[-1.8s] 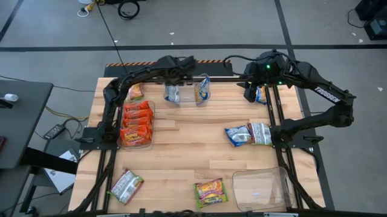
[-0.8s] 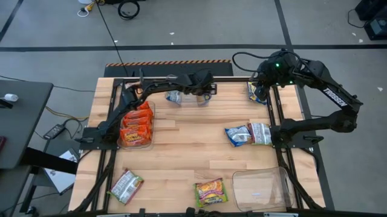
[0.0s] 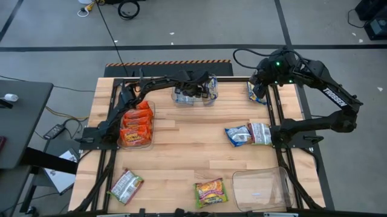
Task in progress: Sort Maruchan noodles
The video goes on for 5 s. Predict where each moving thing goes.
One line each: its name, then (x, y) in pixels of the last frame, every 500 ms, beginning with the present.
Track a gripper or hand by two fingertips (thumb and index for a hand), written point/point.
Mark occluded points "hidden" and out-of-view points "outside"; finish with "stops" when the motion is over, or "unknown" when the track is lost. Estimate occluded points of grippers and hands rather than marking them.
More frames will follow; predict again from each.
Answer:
clear plastic container: (195, 91) (190, 91) stops
blue and white snack bag: (183, 95) (177, 95) (174, 95) stops
blue and yellow snack bag: (210, 90) (205, 92) (202, 92) stops
blue and yellow snack bag: (258, 93) (258, 93) (258, 93) (258, 93) (258, 94) (258, 94) (251, 93) (231, 89) (227, 97) (225, 98) (224, 100)
robot's left gripper: (192, 94)/(197, 95) (179, 93)/(183, 95) (190, 96)/(193, 97) (180, 84)/(183, 87) (158, 87)/(163, 90) (156, 91)/(160, 94) (160, 91)/(163, 95) (197, 103)/(201, 105) (215, 104)/(219, 102) (222, 104)/(225, 100) (222, 104)/(226, 98)
robot's right gripper: (249, 82)/(253, 77) (245, 82)/(249, 77) (246, 90)/(251, 88) (248, 94)/(253, 92) (251, 95)/(256, 93) (253, 95)/(258, 94) (251, 92)/(251, 92) (236, 90)/(237, 90) (232, 93)/(232, 93) (227, 97)/(227, 97) (227, 98)/(227, 98)

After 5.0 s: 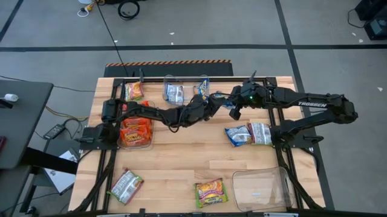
blue and yellow snack bag: (224, 100) (225, 99) (226, 99) (224, 101) (217, 94) (200, 83) (183, 72) (182, 81) (188, 90) (192, 93) (195, 92)
hand on the left: outside outside outside outside outside outside (156, 210)/(139, 191) (173, 210)/(158, 189) (184, 210)/(172, 189) (187, 208)/(172, 191) (189, 212)/(174, 195)
robot's left gripper: (222, 104)/(226, 98) (221, 103)/(225, 97) (222, 100)/(227, 95) (224, 101)/(227, 100) (218, 93)/(222, 93) (187, 78)/(190, 82) (179, 70)/(177, 76) (182, 79)/(178, 81) (188, 93)/(184, 94) (192, 92)/(187, 96) (194, 92)/(189, 96)
robot's right gripper: (227, 98)/(227, 98) (226, 98)/(226, 98) (223, 101)/(223, 101) (221, 106)/(222, 103) (242, 103)/(242, 97) (251, 98)/(252, 91) (238, 86)/(240, 79) (224, 85)/(226, 78) (220, 88)/(222, 81) (219, 91)/(221, 84) (219, 92)/(221, 85)

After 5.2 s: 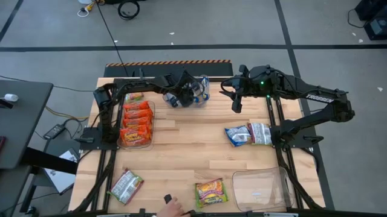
blue and white snack bag: (173, 97) (174, 96) (177, 96) (178, 95) stops
hand on the left: (190, 215)/(176, 198) (193, 211)/(180, 192) (187, 204)/(166, 200) outside outside outside outside outside outside outside outside
robot's left gripper: (195, 98)/(193, 99) (196, 95)/(195, 96) (200, 88)/(198, 92) (179, 86)/(182, 90) (186, 88)/(188, 90) (200, 87)/(202, 89) (187, 86)/(190, 87) (183, 91)/(186, 94) (188, 106)/(189, 113) (175, 139)/(176, 146) (169, 155)/(172, 162)
robot's right gripper: (219, 92)/(221, 85) (219, 92)/(221, 85) (219, 91)/(221, 85) (220, 83)/(223, 77) (216, 83)/(218, 77) (214, 85)/(216, 80) (217, 88)/(220, 83) (217, 101)/(220, 96) (213, 129)/(215, 121) (241, 137)/(241, 130) (239, 136)/(240, 132)

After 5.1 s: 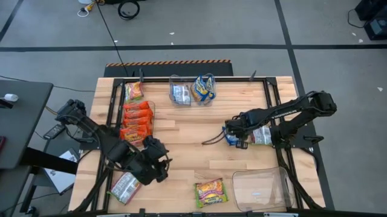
blue and white snack bag: (235, 135) (215, 117) (216, 93) (212, 86) (208, 79) (201, 77) (192, 78) (188, 90) (187, 89) (187, 85) (185, 74)
robot's left gripper: (170, 151)/(173, 159) (176, 119)/(180, 126) (193, 90)/(196, 99) (207, 84)/(208, 92) (198, 90)/(193, 96) (181, 78)/(175, 83) (179, 79)/(181, 84) (183, 91)/(183, 95) (187, 92)/(184, 96) (192, 90)/(191, 93) (188, 79)/(189, 81)
robot's right gripper: (238, 135)/(238, 134) (220, 117)/(220, 117) (222, 93)/(222, 93) (233, 79)/(233, 78) (223, 82)/(223, 82) (205, 69)/(205, 69) (195, 77)/(195, 77) (191, 85)/(191, 85) (190, 87)/(190, 86) (190, 87)/(190, 86) (198, 74)/(201, 67)

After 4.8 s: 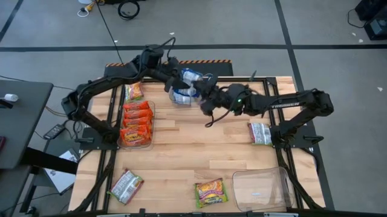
blue and white snack bag: (187, 83) (178, 62) (183, 81) (187, 86) (189, 89) (190, 90) (190, 91) (190, 94) (188, 95) stops
robot's left gripper: (191, 85)/(191, 87) (179, 65)/(181, 65) (185, 85)/(186, 84) (186, 89)/(188, 88) (187, 95)/(191, 94) (184, 88)/(192, 85) (192, 94)/(195, 92) (191, 99)/(193, 98) (187, 95)/(191, 95) (171, 91)/(177, 91) (171, 92)/(176, 92)
robot's right gripper: (192, 84)/(192, 81) (211, 57)/(219, 49) (213, 73)/(220, 66) (214, 82)/(219, 74) (214, 88)/(218, 81) (215, 90)/(219, 83) (215, 91)/(218, 84) (214, 90)/(218, 83) stops

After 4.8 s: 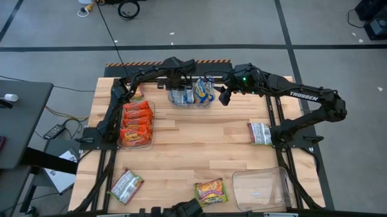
green and pink Maruchan noodle packet: (260, 134) (260, 134) (260, 134) (260, 134) (260, 134) (260, 134) (260, 134) (261, 134) (249, 141) (248, 170) (247, 187)
robot's left gripper: (172, 90)/(177, 90) (172, 93)/(176, 93) (171, 89)/(171, 89) (179, 84)/(181, 85) (179, 81)/(184, 82) (177, 74)/(181, 78) (168, 80)/(172, 85) (166, 89)/(169, 94) (169, 98)/(172, 103) (176, 99)/(181, 102) (176, 99)/(180, 102)
robot's right gripper: (214, 87)/(218, 80) (214, 87)/(218, 80) (215, 84)/(220, 77) (217, 82)/(221, 75) (229, 94)/(233, 87) (248, 127)/(254, 123) (251, 135)/(258, 134) (254, 134)/(255, 134) (245, 135)/(245, 135) (247, 171)/(247, 171) (251, 190)/(251, 190)

